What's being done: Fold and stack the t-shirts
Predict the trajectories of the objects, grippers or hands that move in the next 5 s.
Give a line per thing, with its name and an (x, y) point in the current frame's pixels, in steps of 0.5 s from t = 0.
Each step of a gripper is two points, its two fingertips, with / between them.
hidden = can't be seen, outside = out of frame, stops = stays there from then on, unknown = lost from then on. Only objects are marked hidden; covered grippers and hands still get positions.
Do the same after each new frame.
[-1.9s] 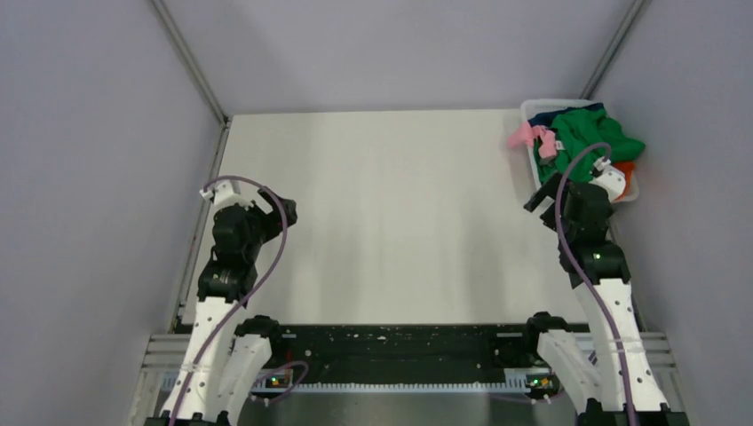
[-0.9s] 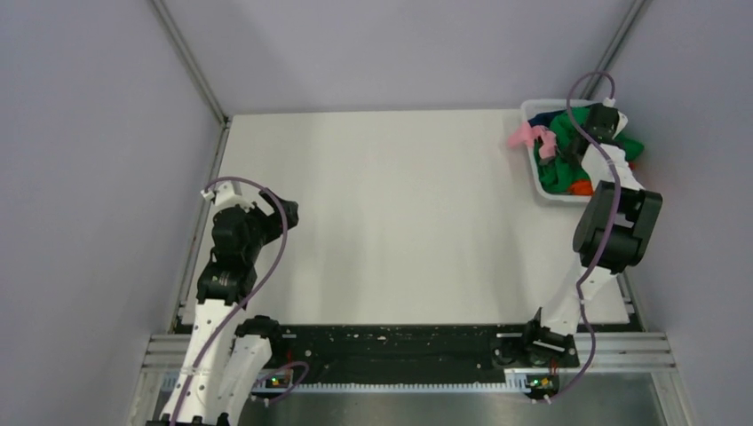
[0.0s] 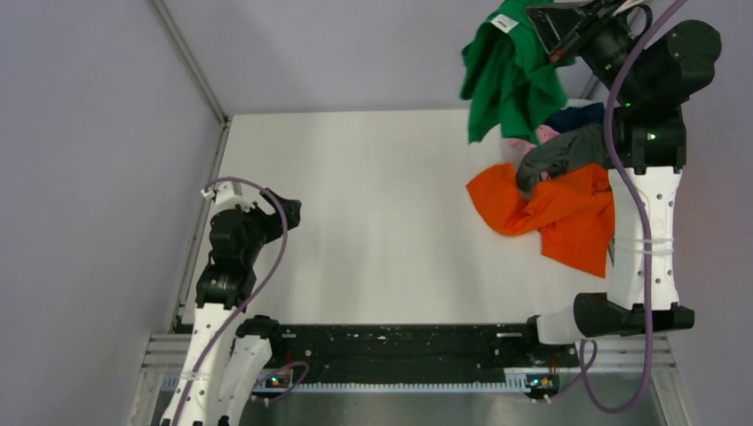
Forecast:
green t-shirt: (509, 73) (417, 180) (400, 207) (400, 207) (400, 208) (396, 208) (366, 202) (380, 203) (374, 132) (371, 149) (374, 220)
robot's left gripper: (271, 216)/(297, 202) (272, 216)/(298, 201) (299, 229)/(323, 214) (332, 185)/(355, 173) (360, 183)/(375, 175) (364, 175)/(364, 175) (277, 143)/(277, 143) (218, 124)/(218, 124) (270, 48)/(270, 48) (251, 78)/(251, 78) (258, 242)/(276, 230)
robot's right gripper: (527, 5)/(528, 5) (409, 133)/(409, 133) (432, 185)/(463, 181) (452, 234)/(482, 236) (437, 242)/(450, 241) (447, 211)/(448, 211) (477, 156)/(478, 156) (514, 106)/(514, 105) (460, 48)/(461, 48) (467, 84)/(467, 84) (422, 262)/(437, 259)

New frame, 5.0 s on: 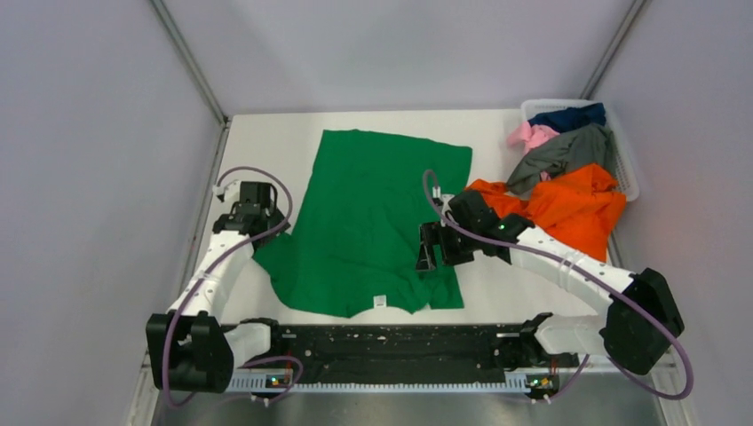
green t-shirt: (374, 227) (374, 228) (370, 222) (350, 216) (342, 212) (344, 213) (351, 215) (354, 218) (356, 217) (357, 214) (358, 210)
robot's left gripper: (252, 247)/(278, 229) (307, 253)/(332, 235) (299, 256)/(322, 235) (303, 177)/(322, 158) (302, 153)/(322, 135) (302, 226)/(328, 209) (299, 233)/(324, 215) (291, 195)/(318, 178) (302, 160)/(326, 146) (284, 154)/(303, 136) (275, 154)/(293, 134)
robot's right gripper: (417, 267)/(441, 262) (407, 241)/(436, 233) (394, 241)/(421, 234) (335, 288)/(353, 275) (373, 220)/(396, 214) (399, 217)/(427, 215) (421, 245)/(449, 247) (413, 200)/(444, 201) (409, 157)/(435, 159) (428, 147)/(451, 153) (433, 139)/(455, 148)

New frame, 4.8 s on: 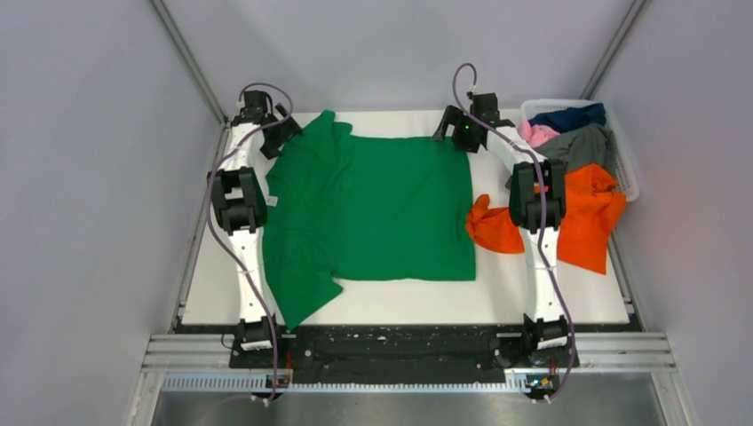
green t-shirt: (358, 211) (358, 210) (358, 209) (358, 209) (358, 209) (358, 209) (358, 208) (358, 206) (359, 203) (362, 195) (366, 184)
robot's left gripper: (281, 154)/(300, 136) (267, 154)/(284, 134) (267, 143)/(292, 123) (289, 276)/(320, 261) (293, 322)/(316, 307) (297, 309)/(308, 300) (303, 300)/(303, 300) (306, 291)/(306, 291) (302, 276)/(302, 276) (301, 244)/(301, 244) (305, 189)/(305, 189)
robot's right gripper: (433, 141)/(455, 149) (433, 138)/(456, 147) (439, 141)/(469, 144) (440, 213)/(472, 213) (441, 207)/(474, 207) (444, 215)/(476, 216) (456, 244)/(486, 245) (460, 279)/(482, 280) (462, 268)/(463, 268) (462, 233)/(462, 233) (464, 213)/(465, 213)

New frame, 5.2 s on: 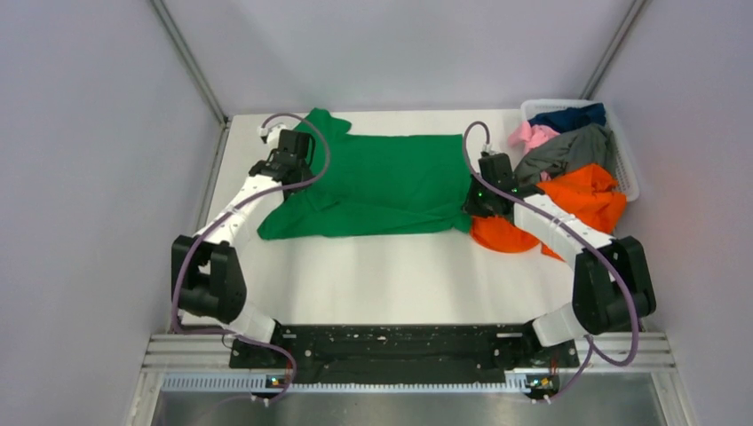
green t-shirt: (365, 182) (364, 178) (364, 177) (364, 177) (364, 177) (363, 202) (362, 223) stops
robot's left gripper: (303, 181)/(303, 181) (303, 156)/(303, 156) (292, 146)/(313, 136) (295, 196)/(318, 181) (282, 208)/(300, 189) (277, 239)/(295, 219) (269, 276)/(288, 253) (288, 248)/(306, 226) (286, 261)/(304, 239) (279, 263)/(297, 241) (275, 259)/(294, 236)
robot's right gripper: (464, 209)/(464, 209) (457, 198)/(458, 198) (452, 164)/(473, 171) (420, 205)/(446, 203) (434, 206)/(460, 208) (433, 229)/(460, 229) (441, 254)/(469, 253) (361, 228)/(381, 205) (325, 238)/(335, 209) (337, 213)/(356, 190) (362, 191)/(389, 180)

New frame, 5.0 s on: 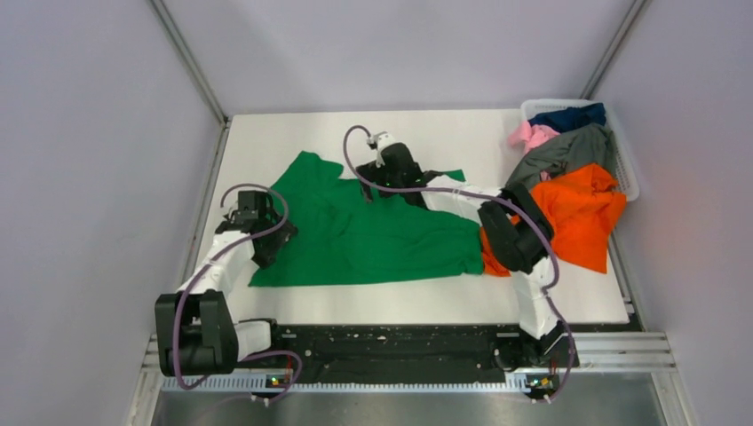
orange t-shirt: (562, 221) (561, 221) (559, 220) (566, 182) (572, 173) (582, 167) stops
robot's left gripper: (275, 258)/(294, 235) (275, 235)/(294, 213) (278, 238)/(298, 217) (278, 238)/(298, 217) (277, 220)/(297, 199) (279, 156)/(300, 141) (295, 154)/(316, 145) (300, 159)/(316, 152) (302, 158)/(302, 158) stops
robot's right gripper: (363, 191)/(390, 179) (476, 216)/(510, 225) (517, 239)/(522, 242) (584, 140)/(585, 141) (584, 123)/(609, 139) (502, 114)/(536, 121) (462, 162)/(493, 166) (464, 167)/(495, 172) (453, 165)/(482, 170) (450, 169)/(465, 171) (455, 173)/(456, 173)

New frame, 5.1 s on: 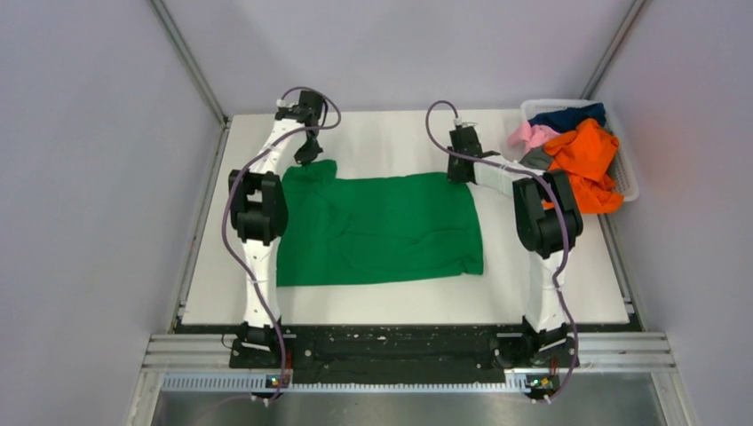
green t-shirt: (366, 227) (369, 232) (370, 238) (372, 243) (373, 246) (373, 245) (373, 243) (389, 219) (399, 198) stops
robot's left gripper: (305, 164)/(305, 164) (303, 189)/(303, 189) (296, 208)/(296, 208) (287, 218)/(287, 218) (289, 246)/(291, 245) (277, 252)/(307, 233) (305, 242)/(328, 222) (352, 161)/(370, 141) (393, 134)/(406, 115) (353, 183)/(378, 169) (353, 277)/(368, 269)
robot's right gripper: (454, 176)/(454, 176) (456, 185)/(456, 185) (466, 193)/(466, 193) (475, 196)/(475, 196) (475, 219)/(478, 219) (461, 215)/(495, 216) (430, 229)/(458, 229) (416, 285)/(442, 275) (385, 295)/(408, 278) (428, 257)/(457, 257) (433, 272)/(453, 274)

